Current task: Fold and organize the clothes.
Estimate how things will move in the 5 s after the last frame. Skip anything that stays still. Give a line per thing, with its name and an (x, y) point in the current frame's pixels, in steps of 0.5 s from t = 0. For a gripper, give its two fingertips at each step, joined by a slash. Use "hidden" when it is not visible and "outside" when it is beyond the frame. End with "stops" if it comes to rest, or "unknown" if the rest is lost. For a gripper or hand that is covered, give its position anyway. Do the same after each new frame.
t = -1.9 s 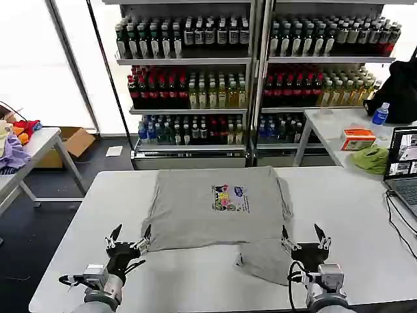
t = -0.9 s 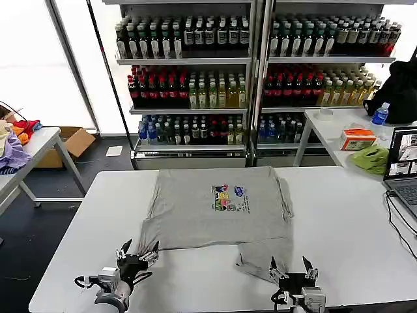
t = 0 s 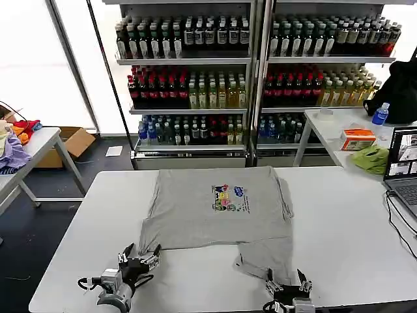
gray printed shirt: (222, 213) (223, 212) (222, 211) (221, 204) (219, 196) stops
robot's left gripper: (147, 244)/(152, 245) (154, 246)/(154, 246) (152, 237)/(152, 237) (147, 222)/(147, 222) (152, 206)/(152, 206) (158, 199)/(158, 199) (152, 200)/(168, 199) (148, 198)/(167, 197) (142, 198)/(162, 197) (144, 206)/(164, 205) (144, 210)/(164, 209)
robot's right gripper: (281, 267)/(281, 267) (278, 269)/(278, 269) (280, 251)/(280, 251) (287, 219)/(287, 219) (284, 192)/(284, 192) (277, 180)/(277, 180) (260, 180)/(280, 177) (252, 174)/(273, 174) (262, 176)/(283, 177) (276, 195)/(298, 197) (279, 202)/(301, 204)

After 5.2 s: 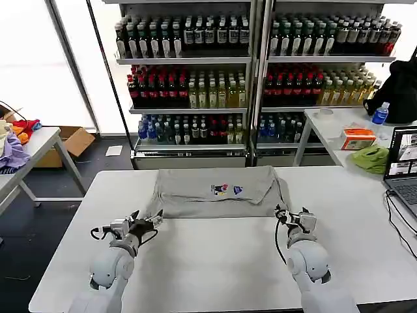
gray printed shirt: (218, 193) (218, 193) (220, 194) (222, 198) (223, 209) (227, 230) (231, 240) stops
robot's left gripper: (142, 209)/(162, 208) (153, 213)/(153, 213) (156, 217)/(156, 217) (153, 219)/(153, 219) (142, 233)/(142, 233) (142, 265)/(142, 265) (134, 276)/(159, 276) (131, 244)/(157, 244) (156, 206)/(179, 210) (161, 193)/(181, 197) (153, 192)/(172, 195)
robot's right gripper: (278, 203)/(299, 205) (287, 213)/(287, 213) (286, 221)/(286, 221) (284, 221)/(284, 221) (301, 236)/(301, 236) (312, 259)/(312, 259) (306, 270)/(335, 272) (316, 231)/(345, 233) (294, 187)/(319, 180) (281, 175)/(301, 169) (268, 170)/(287, 165)

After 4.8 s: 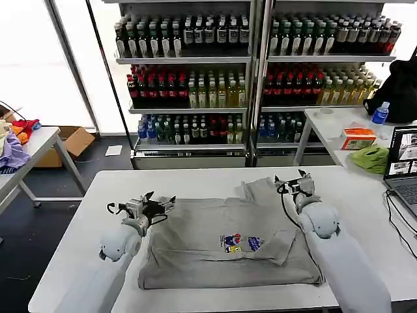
gray printed shirt: (231, 241) (231, 241) (231, 241) (231, 241) (231, 241) (231, 241) (231, 243) (231, 245) (231, 247) (232, 251) (232, 255)
robot's left gripper: (155, 191)/(174, 195) (153, 192)/(172, 195) (153, 192)/(172, 195) (153, 196)/(172, 199) (165, 202)/(165, 202) (169, 203)/(169, 203) (168, 198)/(168, 198) (161, 196)/(161, 196) (158, 210)/(159, 210) (157, 227)/(158, 227) (156, 234)/(156, 234)
robot's right gripper: (272, 171)/(292, 166) (262, 173)/(281, 169) (259, 176)/(277, 173) (258, 182)/(276, 180) (266, 187)/(266, 187) (271, 190)/(271, 190) (272, 179)/(272, 179) (274, 170)/(274, 170) (288, 193)/(288, 193) (296, 224)/(296, 224) (295, 235)/(295, 235)

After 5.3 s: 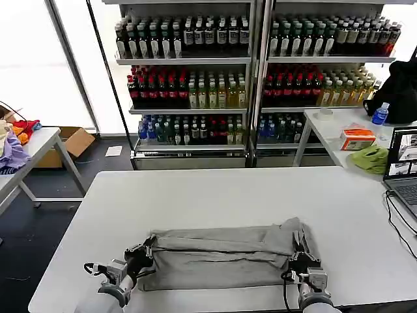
gray printed shirt: (232, 258) (233, 259) (233, 259) (233, 259) (232, 259) (226, 259) (211, 258) (182, 255) (154, 251) (164, 252) (171, 252)
robot's left gripper: (153, 235)/(161, 237) (140, 230)/(163, 236) (136, 236)/(159, 239) (140, 243)/(163, 243) (156, 247)/(157, 247) (157, 250)/(157, 250) (127, 245)/(127, 245) (60, 221)/(60, 221) (107, 216)/(107, 216) (154, 225)/(154, 225) (189, 228)/(189, 228)
robot's right gripper: (296, 240)/(296, 240) (292, 237)/(317, 237) (303, 220)/(331, 221) (303, 215)/(333, 217) (302, 211)/(332, 212) (301, 210)/(330, 211) (300, 208)/(327, 209) (299, 205)/(326, 206) (306, 206)/(333, 208) (310, 212)/(338, 215) (314, 218)/(342, 222)

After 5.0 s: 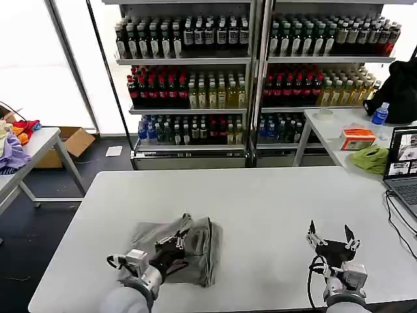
gray printed shirt: (171, 252) (175, 253) (175, 253) (175, 253) (175, 253) (175, 253) (175, 253) (175, 253) (175, 253) (151, 245) (121, 236)
robot's left gripper: (189, 228)/(189, 228) (208, 231)/(208, 231) (203, 232)/(224, 236) (207, 219)/(226, 217) (144, 225)/(165, 223) (131, 234)/(153, 232) (133, 239)/(155, 237) (149, 244)/(150, 244) (152, 246)/(152, 246) (127, 234)/(127, 234) (52, 209)/(52, 209)
robot's right gripper: (314, 218)/(342, 222) (313, 221)/(341, 225) (310, 222)/(338, 226) (306, 218)/(333, 220) (298, 210)/(324, 210) (299, 209)/(325, 209) (298, 210)/(324, 211) (298, 209)/(325, 210) (298, 209)/(324, 210) (296, 207)/(323, 207) (294, 208)/(320, 209)

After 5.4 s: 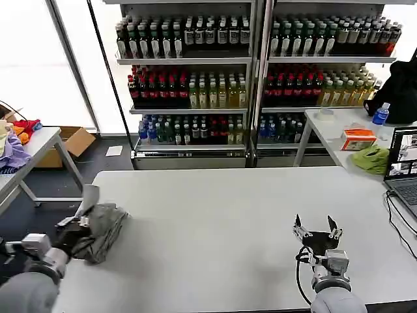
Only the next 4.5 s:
gray printed shirt: (96, 228) (135, 231) (169, 234) (181, 237) (181, 237) (182, 237) (183, 237) (188, 235) (216, 228) (242, 220)
robot's left gripper: (88, 205)/(88, 205) (171, 218)/(171, 218) (189, 213)/(211, 215) (186, 204)/(208, 205) (140, 206)/(164, 205) (115, 217)/(140, 215) (107, 219)/(133, 217) (108, 222)/(134, 219) (112, 222)/(138, 218) (118, 223)/(143, 220)
robot's right gripper: (299, 212)/(325, 213) (301, 216)/(328, 217) (298, 216)/(325, 217) (278, 216)/(303, 217) (226, 210)/(246, 210) (209, 220)/(228, 220) (214, 226)/(214, 226) (219, 224)/(219, 224) (247, 212)/(247, 212) (266, 206)/(286, 204)

